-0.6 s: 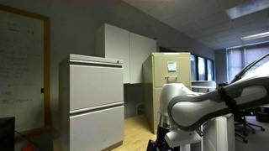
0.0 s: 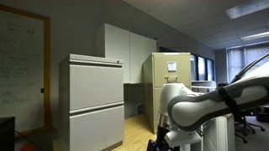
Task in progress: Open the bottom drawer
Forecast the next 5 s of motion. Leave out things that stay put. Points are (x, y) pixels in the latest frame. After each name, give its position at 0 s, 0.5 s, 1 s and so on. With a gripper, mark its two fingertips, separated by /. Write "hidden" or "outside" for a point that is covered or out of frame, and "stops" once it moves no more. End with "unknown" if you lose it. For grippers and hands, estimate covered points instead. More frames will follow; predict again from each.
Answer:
gripper: outside outside (172, 149)/(156, 149) (174, 129)/(161, 126) (178, 118)/(167, 113) (180, 113)/(172, 106) (181, 113)/(174, 105) (179, 116)/(172, 109) (179, 118)/(172, 110) (181, 113)/(174, 105) (180, 119)/(173, 111)

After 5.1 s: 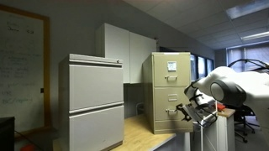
olive metal filing drawer: (173, 104) (173, 104) (173, 104) (173, 104) (173, 104) (173, 104) (173, 104) (173, 104) (175, 105) (178, 108) (182, 112)
gripper: (182, 120)/(175, 112) (186, 118)/(180, 110) (184, 114)/(179, 105) (181, 111)/(176, 103) (176, 114)/(171, 105) (176, 120)/(170, 112) (173, 115)/(171, 112) (172, 112)/(172, 112) (174, 115)/(174, 115) (178, 119)/(178, 119) (184, 124)/(184, 124)

